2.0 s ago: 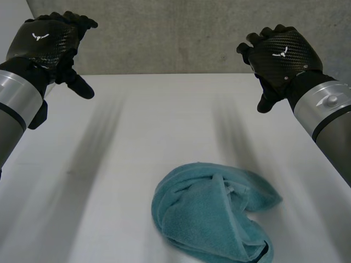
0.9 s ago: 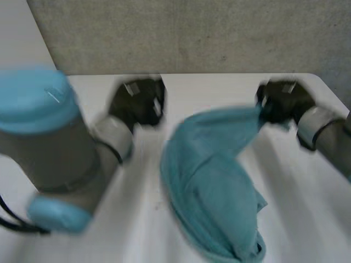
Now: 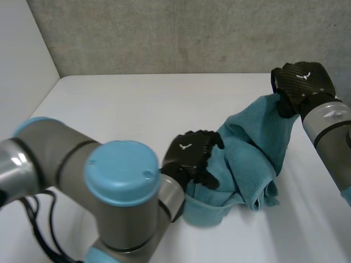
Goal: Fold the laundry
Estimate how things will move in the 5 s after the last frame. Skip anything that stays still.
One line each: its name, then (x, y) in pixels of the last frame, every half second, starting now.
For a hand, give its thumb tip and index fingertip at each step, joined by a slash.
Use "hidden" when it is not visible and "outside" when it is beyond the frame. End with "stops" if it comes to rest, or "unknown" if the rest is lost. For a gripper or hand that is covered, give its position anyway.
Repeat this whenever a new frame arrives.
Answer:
teal towel: (241, 162) (248, 160) (233, 153) (199, 150) (192, 153) (190, 154) (188, 154) (186, 137) (178, 78) (173, 106) (182, 133)
left robot hand: (216, 185)/(222, 147) (245, 192)/(251, 157) (183, 118)/(188, 100) (135, 137)/(142, 123) (137, 154)/(150, 110) (134, 171)/(135, 137) (120, 166)/(123, 137) (116, 134)/(118, 119) (82, 55)/(85, 38) (99, 138)/(107, 118) (106, 176)/(117, 140)
right robot hand: (283, 113)/(275, 94) (295, 121)/(288, 101) (306, 104)/(297, 84) (268, 135)/(262, 120) (259, 148)/(254, 133) (260, 155)/(255, 139) (262, 161)/(255, 144) (266, 135)/(260, 118) (274, 47)/(271, 33) (260, 126)/(255, 110) (271, 146)/(267, 131)

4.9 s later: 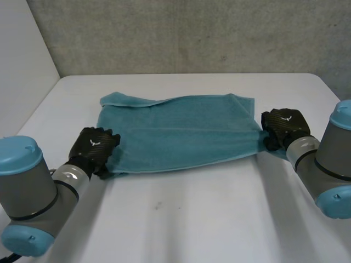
teal towel: (182, 133) (184, 135) (187, 136) (191, 137) (193, 137) (191, 135) (190, 133) (190, 133) (191, 135) (193, 138) (193, 134)
left robot hand: (106, 175)/(118, 139) (106, 176)/(112, 143) (104, 162)/(109, 136) (102, 148)/(107, 130) (102, 141)/(106, 128) (106, 147)/(108, 134) (109, 152)/(110, 139) (114, 159)/(115, 144) (119, 169)/(123, 149) (124, 179)/(131, 153) (106, 154)/(108, 140)
right robot hand: (268, 147)/(264, 131) (280, 144)/(278, 129) (281, 147)/(276, 123) (282, 151)/(274, 118) (287, 153)/(277, 117) (297, 152)/(288, 123) (308, 151)/(299, 128) (314, 152)/(305, 133) (313, 156)/(305, 138) (313, 161)/(304, 142) (313, 159)/(303, 140)

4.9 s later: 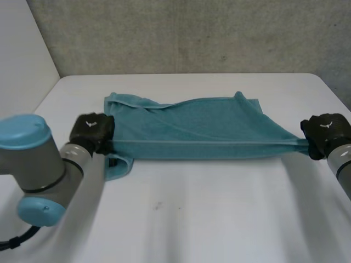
teal towel: (192, 131) (197, 142) (178, 22) (179, 80) (175, 130) (175, 134) stops
left robot hand: (110, 150)/(111, 137) (91, 167)/(96, 153) outside outside (66, 171)/(80, 129) (72, 179)/(83, 151) (61, 171)/(67, 156) (62, 169)/(67, 155) (63, 162)/(67, 153) (63, 165)/(67, 154) (65, 169)/(69, 154)
right robot hand: (314, 156)/(307, 139) (313, 169)/(290, 145) outside outside (310, 153)/(303, 137) (310, 159)/(303, 143) (308, 163)/(301, 146) (307, 166)/(299, 150) (306, 168)/(298, 151) stops

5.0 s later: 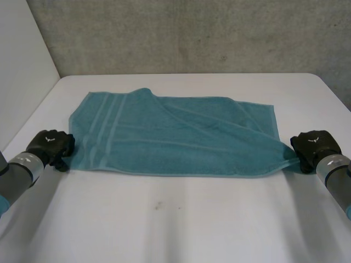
teal towel: (175, 135) (175, 135) (177, 136) (182, 148) (183, 152) (179, 146) (177, 143) (177, 143) (204, 146) (232, 150) (194, 149)
left robot hand: (65, 169)/(69, 154) (65, 169)/(70, 153) (63, 159)/(69, 149) (45, 163)/(52, 152) (42, 158)/(51, 141) (63, 140)/(74, 110) (75, 138)/(84, 100) (80, 149)/(87, 106) (82, 154)/(88, 109) (82, 156)/(87, 110) (85, 154)/(92, 107)
right robot hand: (305, 170)/(298, 153) (304, 173)/(296, 157) (304, 174)/(296, 157) (324, 169)/(312, 153) (324, 154)/(312, 136) (295, 123)/(288, 100) (290, 127)/(284, 104) (301, 154)/(294, 133) outside outside (167, 139)/(147, 111)

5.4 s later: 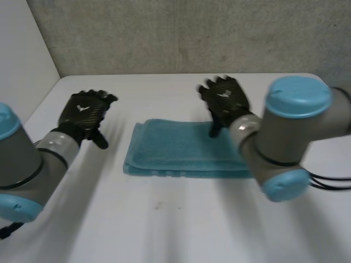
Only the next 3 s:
teal towel: (194, 149) (193, 149) (184, 149) (173, 150) stops
left robot hand: (105, 146)/(116, 99) (138, 147)/(150, 101) (129, 147)/(139, 99) (157, 138)/(168, 92) (132, 122)/(141, 70) (107, 106)/(114, 48) (92, 97)/(98, 35)
right robot hand: (213, 134)/(200, 89) (258, 159)/(251, 142) (229, 124)/(220, 102) (217, 130)/(208, 84) (240, 117)/(233, 66) (263, 104)/(258, 47) (276, 96)/(273, 36)

